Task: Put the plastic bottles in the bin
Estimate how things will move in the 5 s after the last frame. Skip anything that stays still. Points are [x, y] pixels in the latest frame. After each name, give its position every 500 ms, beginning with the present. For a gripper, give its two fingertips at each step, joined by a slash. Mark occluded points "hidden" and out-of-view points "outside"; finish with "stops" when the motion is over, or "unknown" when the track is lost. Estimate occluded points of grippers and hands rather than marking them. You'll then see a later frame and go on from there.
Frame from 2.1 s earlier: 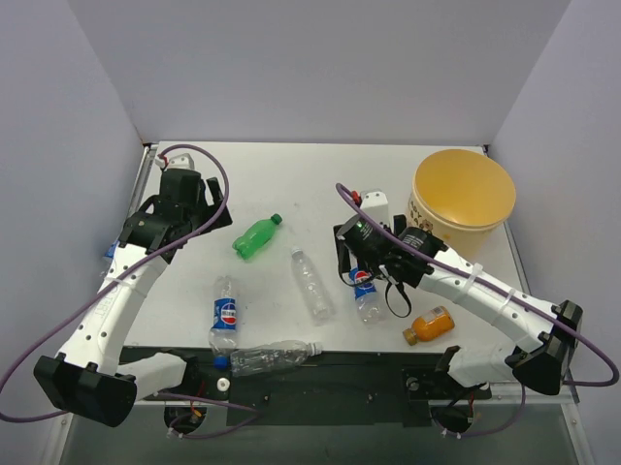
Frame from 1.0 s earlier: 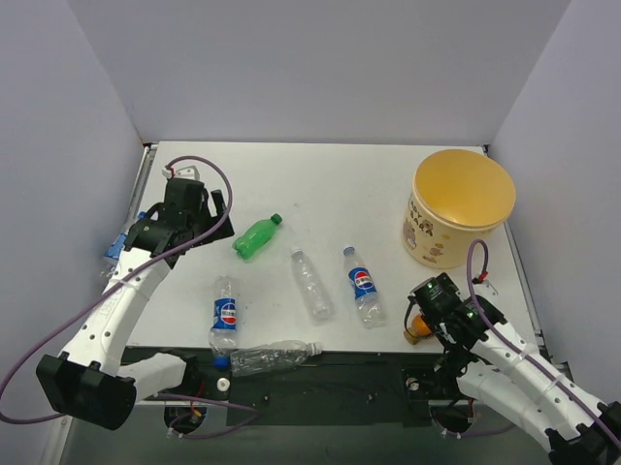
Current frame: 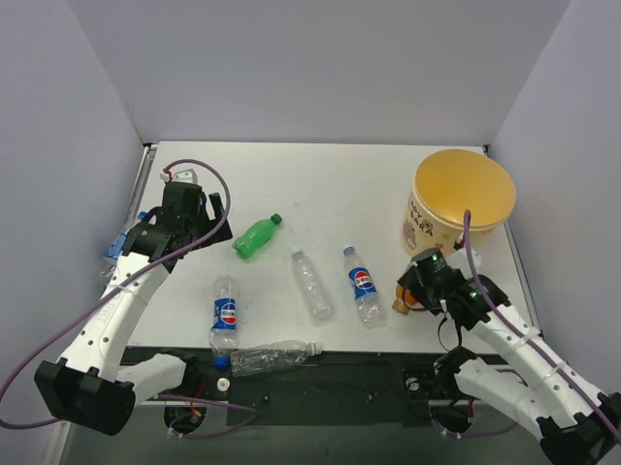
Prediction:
orange juice bottle: [416, 294] [472, 178] hidden hidden [441, 203] [436, 205] hidden [437, 202] [437, 203] [438, 205] hidden
Pepsi bottle with white cap: [363, 287] [363, 287] [363, 287] [363, 287] [363, 287] [387, 236] [443, 177] [450, 201] hidden [452, 205] [450, 206]
slim clear bottle: [311, 285] [311, 285] [311, 285] [311, 285] [311, 285] [311, 285] [311, 285] [311, 285] [311, 285] [311, 283] [379, 227]
Pepsi bottle with blue cap: [224, 321] [224, 321] [224, 321] [224, 321] [224, 321] [224, 321] [224, 321] [222, 324] [221, 328] [222, 306] [234, 284]
robot's left gripper: [193, 239]/[228, 229] [193, 246]/[228, 235] [191, 260]/[225, 249] [190, 263]/[224, 251] [183, 263]/[217, 250] [185, 268]/[218, 255] [188, 288]/[221, 275] [200, 303]/[230, 288] [212, 310]/[230, 300] [210, 281]/[228, 271] [213, 266]/[231, 257]
robot's right gripper: [403, 281]/[418, 294] [467, 167]/[485, 181] [448, 160]/[482, 178] [356, 228]/[390, 225] [344, 282]/[370, 278] [352, 249]/[362, 247] [470, 158]/[482, 162] [453, 161]/[488, 173] [351, 205]/[384, 206] [296, 286]/[322, 277] [321, 256]/[330, 254]

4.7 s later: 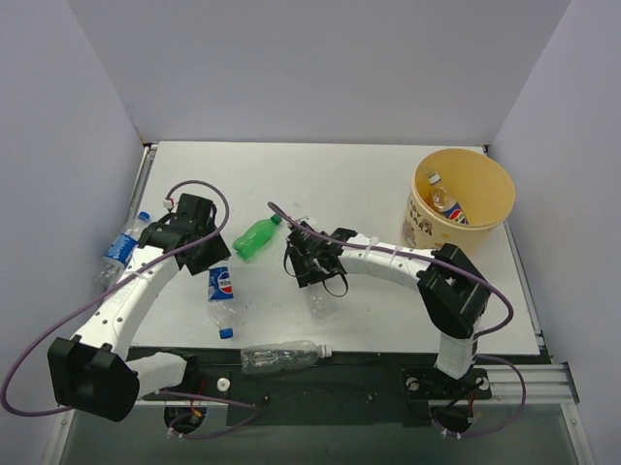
slim clear bottle: [311, 282] [436, 181] [458, 186] hidden [456, 219] hidden hidden hidden hidden [456, 219] [456, 219]
Pepsi bottle with blue cap: [221, 291] [245, 279] [270, 248] [298, 224] [307, 223] [365, 191] [488, 145] [470, 182] [455, 208] hidden hidden
green bottle: [256, 236] [256, 236] [256, 236] [256, 236] [256, 236] [256, 236] [256, 236] [256, 238] [260, 237] [287, 225] [314, 221]
robot's left gripper: [209, 267]/[227, 257] [230, 257]/[247, 248] [266, 229]/[283, 222] [289, 199]/[302, 190] [299, 199]/[309, 189] [290, 210]/[309, 194] [247, 227]/[278, 223] [238, 237]/[268, 241] [245, 239]/[265, 243] [278, 231]/[296, 233] [309, 230]/[323, 230]
robot's right gripper: [302, 283]/[312, 280] [408, 172]/[419, 174] [451, 160]/[483, 172] [391, 175]/[425, 182] [295, 240]/[320, 236] [328, 216]/[336, 216] [475, 155]/[485, 160] [463, 165]/[494, 180] [459, 177]/[491, 194] [354, 205]/[381, 214] [324, 197]/[347, 210]

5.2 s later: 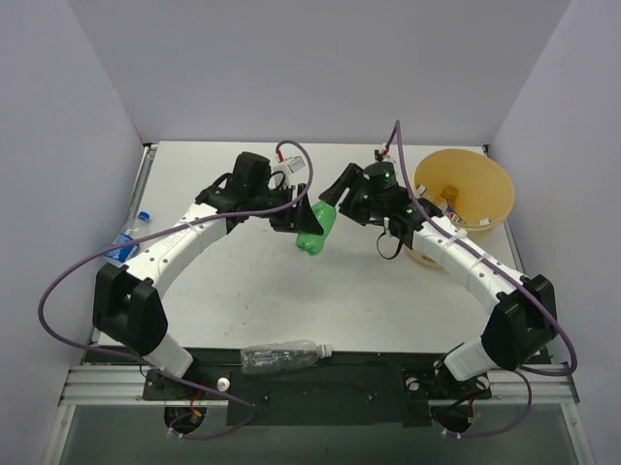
green bottle: [319, 225] [350, 209] [408, 196] [461, 196] [475, 206] stops
large clear bottle: [283, 357] [283, 357] [283, 357] [283, 357] [283, 356] [283, 355] [294, 334] [323, 296] [341, 292] [355, 301] [355, 303]
robot's left gripper: [310, 231]/[324, 231] [308, 232]/[327, 234] [305, 277]/[329, 291] [314, 318]/[331, 343] [308, 331]/[318, 356] [309, 341]/[316, 361] [310, 324]/[318, 343] [341, 246]/[356, 254] [337, 258]/[364, 260] [274, 214]/[304, 208] [237, 225]/[266, 214]
robot's right gripper: [322, 197]/[337, 207] [343, 180]/[348, 184] [468, 151]/[474, 158] [484, 157]/[501, 180] [492, 156]/[510, 180] [488, 157]/[505, 181] [489, 157]/[506, 181] [489, 166]/[506, 190] [402, 239]/[427, 251] [359, 260]/[386, 270] [345, 278]/[370, 289]

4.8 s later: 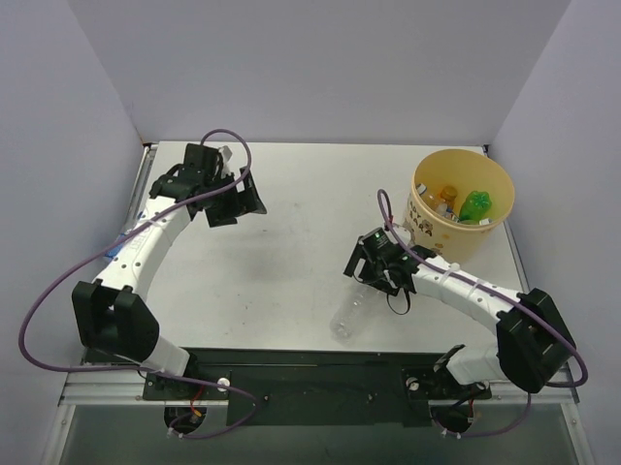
large clear bottle: [356, 305] [354, 298] [354, 246] [464, 173] [460, 197] [462, 202] [463, 201] [463, 201] [463, 201] [463, 201] hidden
blue-labelled bottle with blue cap: [123, 248] [123, 248] [123, 248] hidden hidden [123, 248] hidden hidden hidden [142, 244] [197, 211]
robot's left gripper: [237, 220]/[266, 210] [238, 227]/[267, 216] [231, 230]/[259, 218] [193, 236]/[223, 221] [150, 255]/[169, 226] [129, 271]/[128, 237] [135, 269]/[121, 241] [137, 266]/[121, 239] [129, 262]/[113, 242] [133, 263]/[124, 247] [176, 215]/[178, 201]
robot's right gripper: [348, 274]/[374, 286] [351, 286]/[360, 290] [355, 208]/[363, 210] [498, 129]/[505, 136] [474, 132]/[507, 158] [469, 139]/[502, 165] [456, 151]/[489, 175] [452, 151]/[486, 174] [447, 153]/[481, 176] [445, 159]/[478, 181] [428, 162]/[461, 181]

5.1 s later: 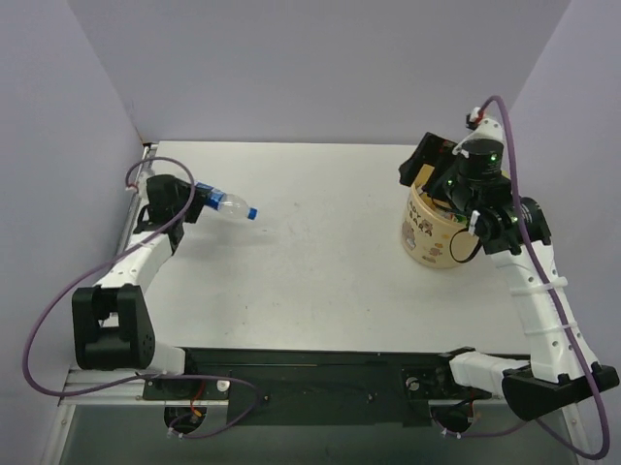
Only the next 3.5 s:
blue-labelled bottle with blue cap: [215, 200] [303, 254] [311, 270] [313, 268] [326, 246] [464, 130] [469, 186] [453, 180]
robot's left gripper: [204, 203]/[210, 191] [303, 258]/[314, 256] [301, 264]/[321, 259] [271, 239]/[292, 231] [237, 228]/[257, 215] [241, 236]/[258, 222] [241, 234]/[258, 220] [213, 206]/[232, 195]
robot's right gripper: [402, 167]/[437, 179] [341, 248]/[373, 249] [321, 266]/[353, 271] [309, 269]/[341, 274] [312, 262]/[319, 263] [448, 127]/[458, 131] [455, 159]/[487, 175] [480, 156]/[517, 178]

